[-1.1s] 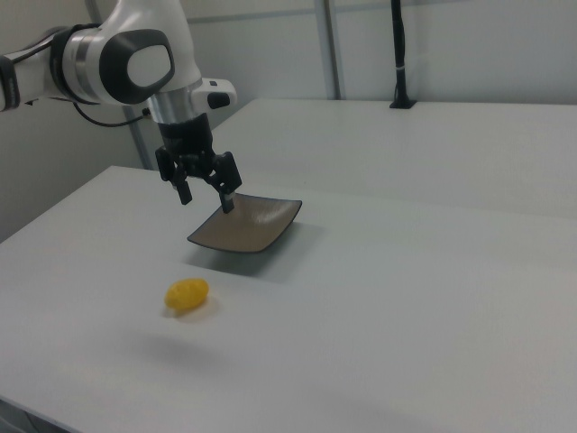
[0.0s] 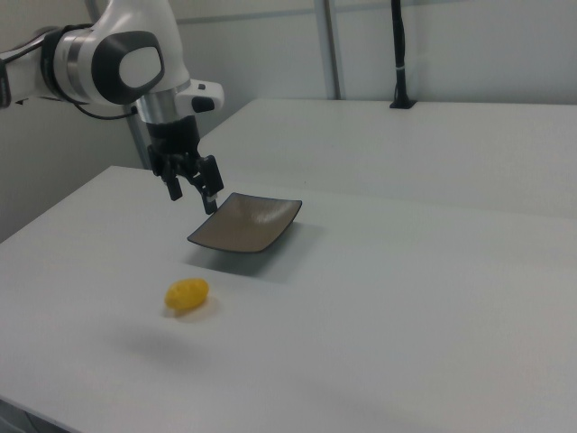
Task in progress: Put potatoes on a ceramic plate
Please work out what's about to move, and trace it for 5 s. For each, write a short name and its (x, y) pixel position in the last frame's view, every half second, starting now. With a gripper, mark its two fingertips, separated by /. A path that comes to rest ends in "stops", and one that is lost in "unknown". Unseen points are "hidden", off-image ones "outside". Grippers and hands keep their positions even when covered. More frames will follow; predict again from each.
yellow potato: (187, 294) (187, 294) (187, 294) (187, 294) (187, 294) (187, 294) (187, 294) (191, 285) (205, 253) (218, 220) (232, 219)
gripper: (211, 212)/(179, 200) (199, 229)/(169, 217) (198, 248)/(172, 233) (195, 267)/(170, 252) (200, 287)/(176, 271) (195, 310)/(173, 293) (192, 313)/(176, 300) (193, 311)/(177, 298) (196, 276)/(180, 263) (224, 236)/(208, 224) (243, 235)/(226, 223)

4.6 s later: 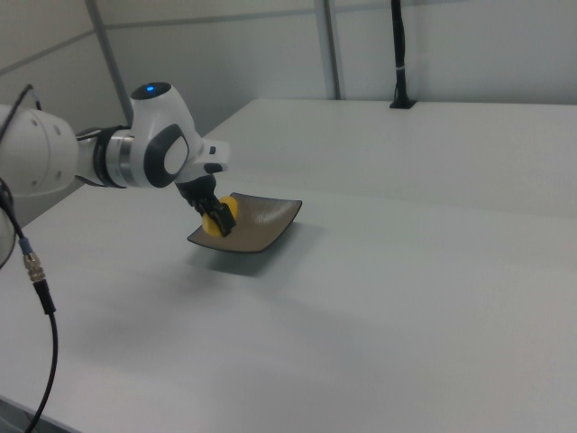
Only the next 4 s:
yellow potato: (220, 216) (234, 220) (248, 223) (257, 225) stops
gripper: (228, 235)/(211, 223) (244, 235)/(227, 223) (250, 230)/(227, 214) (235, 218)/(208, 208) (212, 207)/(177, 203) (213, 199)/(179, 193) (222, 194)/(188, 185) (222, 197)/(189, 188) (221, 198)/(187, 189)

